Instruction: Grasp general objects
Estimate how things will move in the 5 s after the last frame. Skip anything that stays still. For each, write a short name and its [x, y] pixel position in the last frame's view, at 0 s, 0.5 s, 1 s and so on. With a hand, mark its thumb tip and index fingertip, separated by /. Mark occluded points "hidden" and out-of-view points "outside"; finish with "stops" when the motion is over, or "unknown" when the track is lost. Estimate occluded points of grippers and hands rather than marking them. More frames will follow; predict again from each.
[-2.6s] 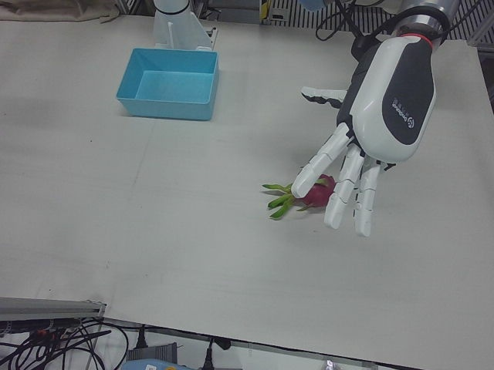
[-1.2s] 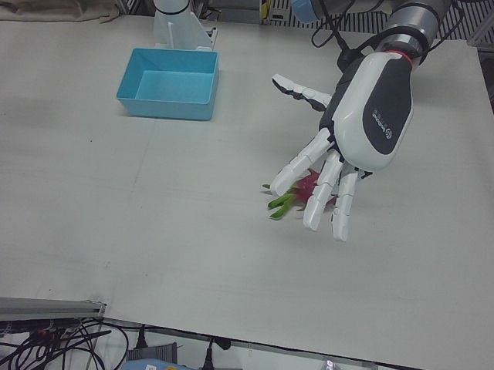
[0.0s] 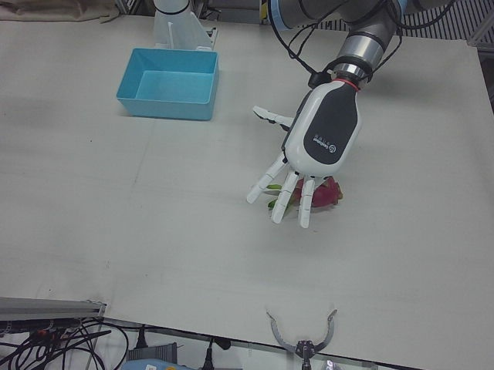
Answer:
white five-fingered robot hand: [255, 109]/[250, 200] [253, 124]/[254, 208] [251, 136]/[258, 215] [254, 141]/[262, 215] [264, 143]/[272, 212] [280, 141]/[288, 206] [281, 148]/[293, 211] [282, 155]/[299, 215] [283, 161]/[303, 219] stops

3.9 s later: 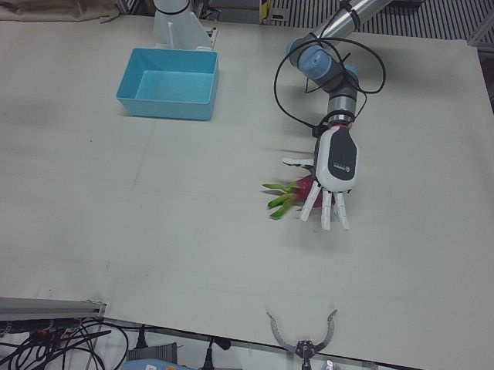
pink dragon fruit with green leaves: [309, 194] [308, 193] [308, 192] [306, 192] [305, 191] [303, 191] [301, 190] [298, 190] [295, 190] stops
white five-fingered robot hand: [283, 161]/[303, 219] [283, 161]/[302, 218] [283, 160]/[302, 216] [283, 160]/[301, 215] [284, 160]/[300, 212] [285, 160]/[299, 209] [282, 161]/[296, 209] [278, 161]/[292, 211] [274, 162]/[287, 212] [272, 167]/[287, 208] [276, 173]/[290, 203]

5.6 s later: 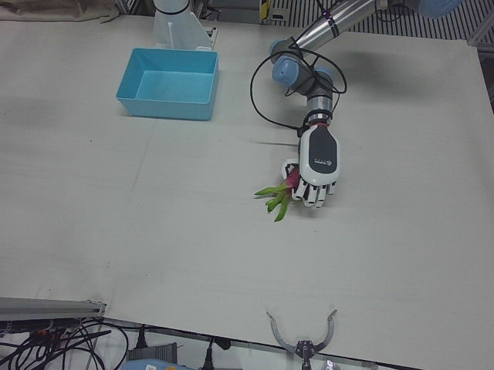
pink dragon fruit with green leaves: [294, 188] [277, 173] [260, 157] [236, 142] [203, 120] [160, 92] [117, 64] [75, 23] hidden hidden hidden
white five-fingered robot hand: [286, 177]/[296, 198] [269, 162]/[281, 184] [253, 147]/[265, 170] [231, 128]/[241, 153] [199, 104]/[205, 132] [158, 77]/[158, 107] [116, 50]/[110, 82] [84, 12]/[64, 42] outside outside outside

